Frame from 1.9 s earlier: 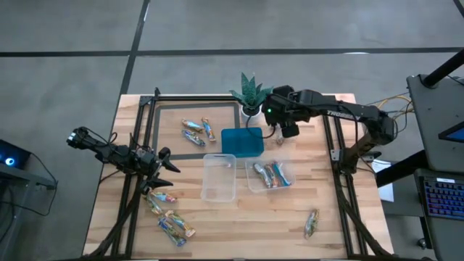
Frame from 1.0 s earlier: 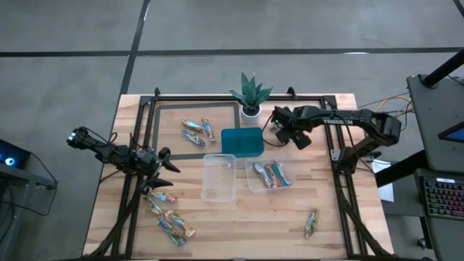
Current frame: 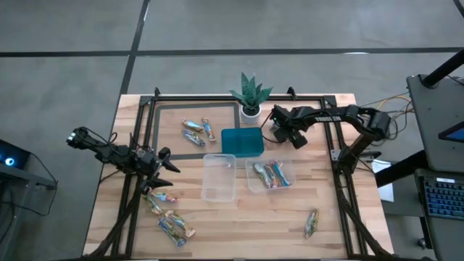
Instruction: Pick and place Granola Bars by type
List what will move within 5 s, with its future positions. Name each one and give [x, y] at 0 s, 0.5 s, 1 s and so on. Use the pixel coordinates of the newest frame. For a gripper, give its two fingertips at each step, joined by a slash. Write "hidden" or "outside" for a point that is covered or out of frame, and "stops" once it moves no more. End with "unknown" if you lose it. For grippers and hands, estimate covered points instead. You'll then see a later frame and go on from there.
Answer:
granola bar in red wrapper: [280, 135] [277, 132] [273, 128] [267, 125] [262, 130] [262, 152] [259, 159] [257, 168] [256, 173] hidden hidden
robot's right gripper: [289, 136]/[284, 129] [288, 133]/[287, 132] [287, 133]/[287, 133] [272, 128]/[273, 128] [268, 137]/[268, 137] [267, 158]/[268, 158] [267, 167]/[267, 167] [255, 172]/[255, 172] [255, 175]/[255, 175] [255, 178]/[256, 178] [257, 181]/[258, 181]

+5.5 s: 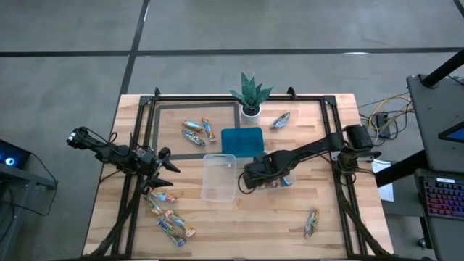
robot's right gripper: [259, 180]/[264, 178] [253, 177]/[257, 173] [256, 172]/[258, 166] [279, 183]/[274, 174] [297, 200]/[287, 189] [316, 215]/[303, 205] [325, 216]/[312, 207] [322, 224]/[310, 214] [322, 218]/[311, 209] [320, 218]/[311, 211] [317, 219]/[314, 216]

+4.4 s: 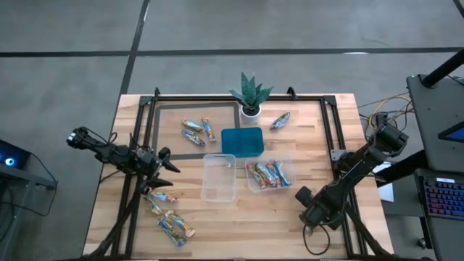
granola bar in green wrapper: [312, 223] [312, 224] [308, 228] [287, 224] [266, 182] [262, 168] [261, 161] [260, 154] [255, 147] [252, 142] [251, 141]
robot's right gripper: [320, 218]/[311, 210] [317, 219]/[313, 215] [312, 224]/[311, 223] [296, 223]/[296, 221] [269, 193]/[270, 192] [257, 156]/[258, 155] [252, 154]/[252, 155] [257, 157]/[258, 157] [254, 152]/[254, 152] [254, 148]/[255, 148] [256, 149]/[257, 149]

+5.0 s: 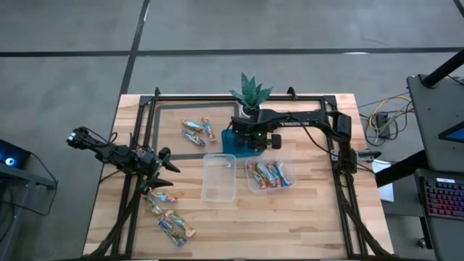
robot's right gripper: [256, 149]/[257, 149] [254, 151]/[255, 151] [253, 150]/[259, 150] [246, 138]/[254, 137] [244, 140]/[250, 134] [254, 152]/[254, 143] [279, 144]/[277, 136] [286, 129]/[285, 121] [283, 123]/[280, 116] [278, 125]/[276, 118] [280, 126]/[277, 119]

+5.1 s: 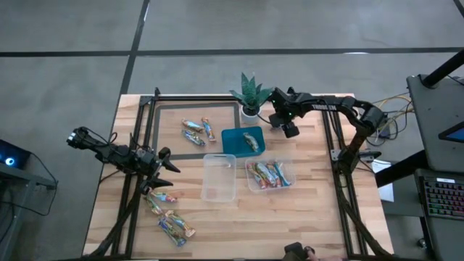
granola bar in blue wrapper: [280, 120] [280, 120] [281, 123] [280, 122] [280, 122] [279, 121] [278, 121] [283, 120] [294, 122] [301, 127] [301, 137]
robot's right gripper: [281, 126]/[278, 119] [278, 124]/[277, 121] [278, 125]/[278, 125] [278, 120]/[278, 119] [280, 121]/[279, 114] [276, 126]/[274, 118] [275, 128]/[274, 121] [276, 122]/[276, 122] [284, 122]/[284, 122] [290, 126]/[290, 126] [292, 133]/[292, 133]

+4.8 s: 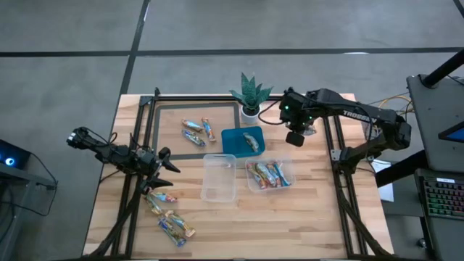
granola bar in blue wrapper: [304, 130] [297, 147] [282, 158] [257, 162] [236, 164] [225, 165] stops
robot's right gripper: [292, 129]/[292, 128] [288, 145]/[288, 144] [271, 156]/[271, 156] [243, 159]/[243, 158] [225, 162]/[225, 162] [214, 163]/[214, 163] [212, 164]/[212, 163] [213, 165]/[214, 165] [213, 167]/[214, 161] [209, 163]/[210, 155] [191, 163]/[191, 155]

